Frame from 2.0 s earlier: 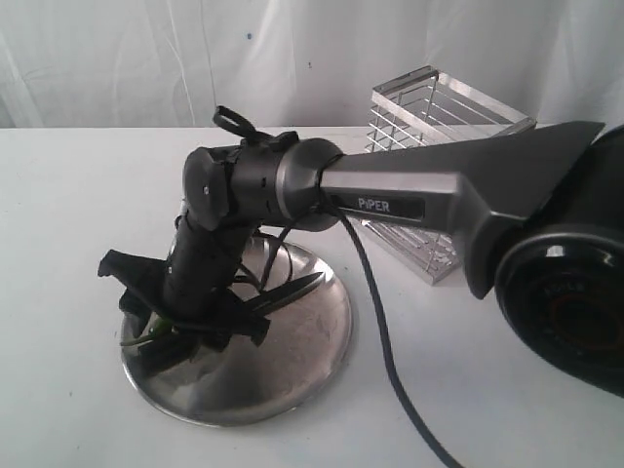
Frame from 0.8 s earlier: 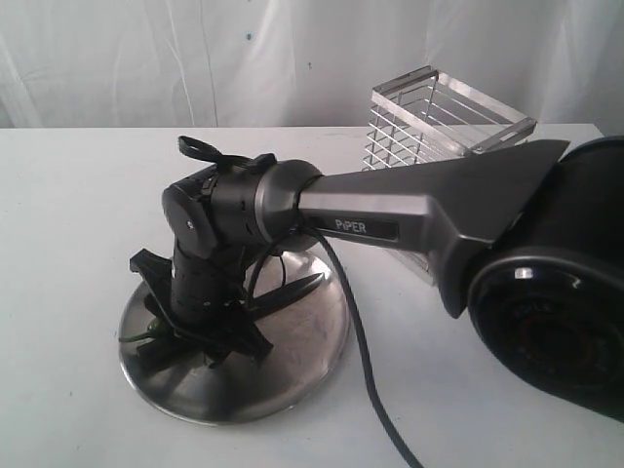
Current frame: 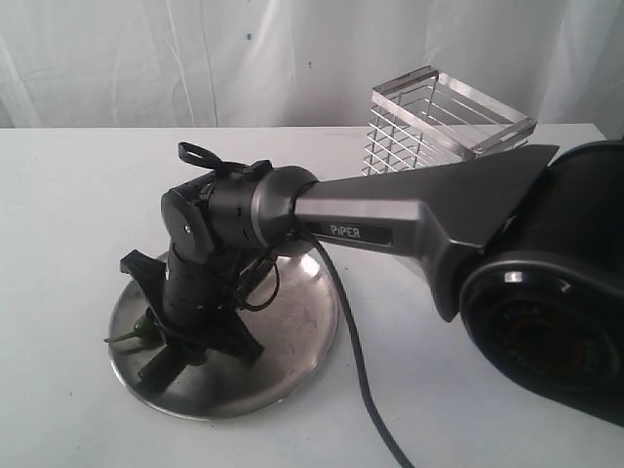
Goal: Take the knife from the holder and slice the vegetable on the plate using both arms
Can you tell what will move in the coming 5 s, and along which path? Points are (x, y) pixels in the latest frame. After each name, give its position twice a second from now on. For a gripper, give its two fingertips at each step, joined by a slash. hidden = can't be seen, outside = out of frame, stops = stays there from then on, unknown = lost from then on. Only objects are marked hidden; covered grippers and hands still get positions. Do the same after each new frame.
black knife: (211, 314) (242, 290) (253, 308) (273, 309) (275, 316) (274, 311) (273, 303) (293, 326) (301, 334) stops
right gripper: (175, 346)/(197, 362) (224, 325)/(244, 326) (261, 343)/(279, 333) (292, 341)/(308, 331) (299, 349)/(315, 338) (297, 345)/(313, 335) (294, 337)/(311, 328) (315, 360)/(333, 349) (324, 370)/(341, 358) (313, 349)/(341, 336) (356, 296)/(383, 292)

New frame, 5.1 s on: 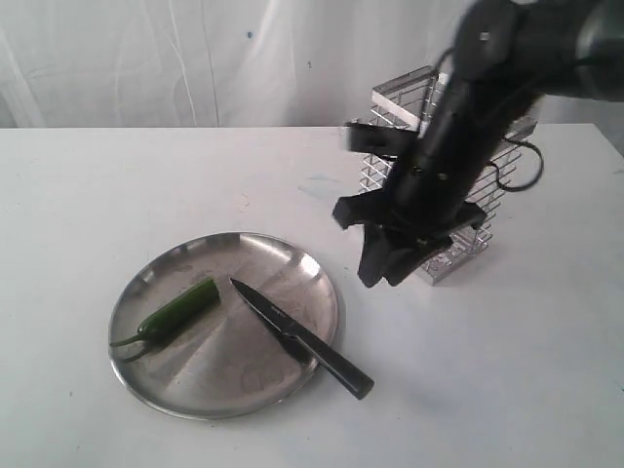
black knife: (300, 336) (300, 336) (300, 336) (300, 336) (300, 336) (300, 336) (300, 336) (300, 336) (296, 338) (260, 356) (224, 368)
wire knife holder: (444, 174) (451, 169) (459, 165) (468, 162) (479, 162) (487, 161) stops
right gripper: (368, 284)/(393, 283) (368, 277)/(395, 284) (368, 271)/(396, 286) (360, 275)/(390, 292) (347, 286)/(379, 300) (337, 305)/(369, 317) (337, 351)/(369, 366) (326, 365)/(359, 383) (318, 365)/(346, 382) (319, 367)/(332, 380) (326, 368)/(336, 380)

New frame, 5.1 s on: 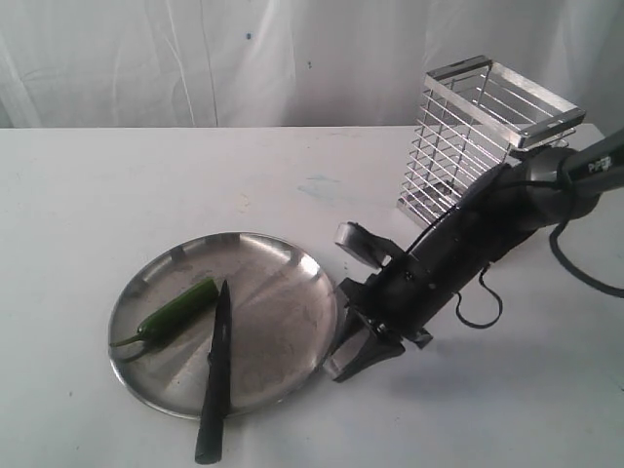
black knife: (217, 370) (217, 370) (217, 370) (217, 370) (215, 367) (210, 361) (213, 349) (231, 317) (292, 287) (321, 331) (318, 329)
right gripper: (328, 369)/(337, 380) (232, 437)/(241, 450) (203, 455)/(246, 462) (181, 448)/(233, 466) (174, 430)/(210, 458) (165, 423)/(178, 444) (184, 418)/(194, 434) (244, 409)/(260, 414) (371, 372)/(388, 373) (375, 358)/(388, 351) (362, 342)/(375, 334)

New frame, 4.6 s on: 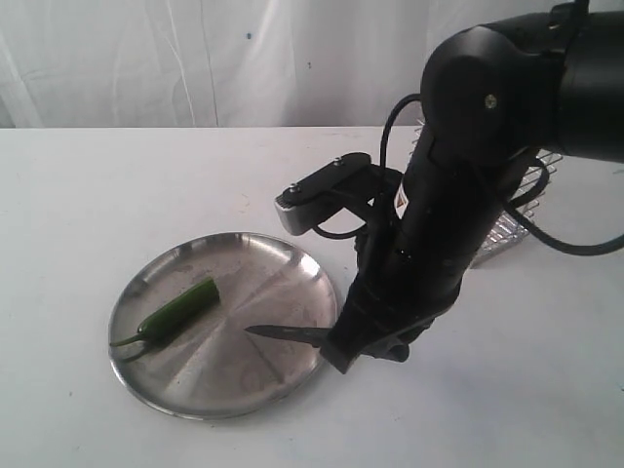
black knife: (327, 340) (316, 327) (301, 337) (287, 337) (285, 336) (282, 331) (278, 327) (280, 331) (279, 327) (283, 315) (283, 323)
left gripper: outside outside outside outside (30, 279)/(27, 269) (89, 296)/(87, 284) (148, 312)/(147, 299) (147, 317)/(145, 304) (147, 317)/(145, 304) (142, 325)/(141, 312) (142, 325)/(141, 312)
right gripper: (375, 355)/(388, 346) (359, 339)/(371, 331) (351, 370)/(365, 360) (337, 381)/(351, 370) (336, 380)/(350, 370) (332, 375)/(346, 365) (329, 370)/(342, 361) (331, 378)/(344, 369) stops

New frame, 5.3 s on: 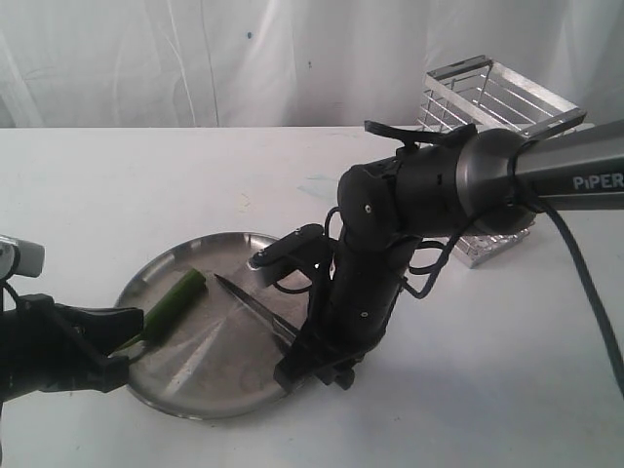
black knife: (283, 329) (285, 317) (289, 302) (281, 270) (250, 276) (257, 276) (295, 239) (300, 212) (294, 213) (309, 207) (311, 207)
left gripper: (142, 325)/(141, 312) (143, 315)/(142, 303) (145, 303)/(143, 291) (140, 251)/(137, 238) (166, 177)/(165, 163) (198, 211)/(200, 199) (173, 228)/(178, 216) (148, 261)/(155, 249) (91, 314)/(114, 300) (166, 322)/(157, 300) (188, 327)/(165, 300)
right gripper: (328, 382)/(343, 371) (332, 374)/(348, 364) (338, 363)/(355, 354) (342, 341)/(360, 331) (315, 343)/(330, 331) (312, 337)/(328, 325) (345, 300)/(362, 290) (344, 279)/(363, 270) (339, 282)/(357, 273) (349, 277)/(368, 269) (350, 276)/(369, 268)

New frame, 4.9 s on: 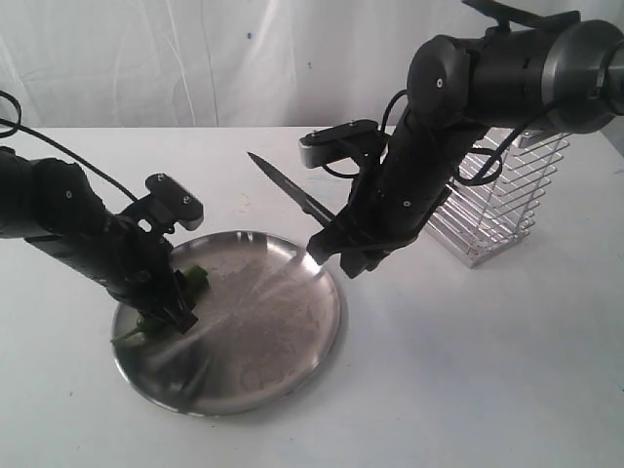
black knife: (311, 207) (311, 207) (311, 207) (310, 205) (309, 204) (309, 208) (286, 246) (265, 303) (258, 329) stops
green pepper: (170, 302) (180, 300) (185, 302) (195, 303) (205, 305) (208, 300) stops
left gripper: (187, 329)/(164, 300) (193, 322)/(168, 298) (179, 343)/(175, 298) (168, 347)/(186, 298) (156, 351)/(196, 298) (152, 318)/(204, 272) (192, 254)/(218, 230) (228, 217)/(233, 204) (244, 239)/(251, 227) (249, 254)/(255, 243) (267, 245)/(274, 234)
right gripper: (350, 276)/(369, 268) (349, 276)/(369, 268) (349, 276)/(369, 268) (349, 275)/(368, 267) (348, 274)/(367, 266) (335, 284)/(354, 279) (293, 329)/(313, 328) (258, 385)/(279, 385) (249, 411)/(270, 413) stops

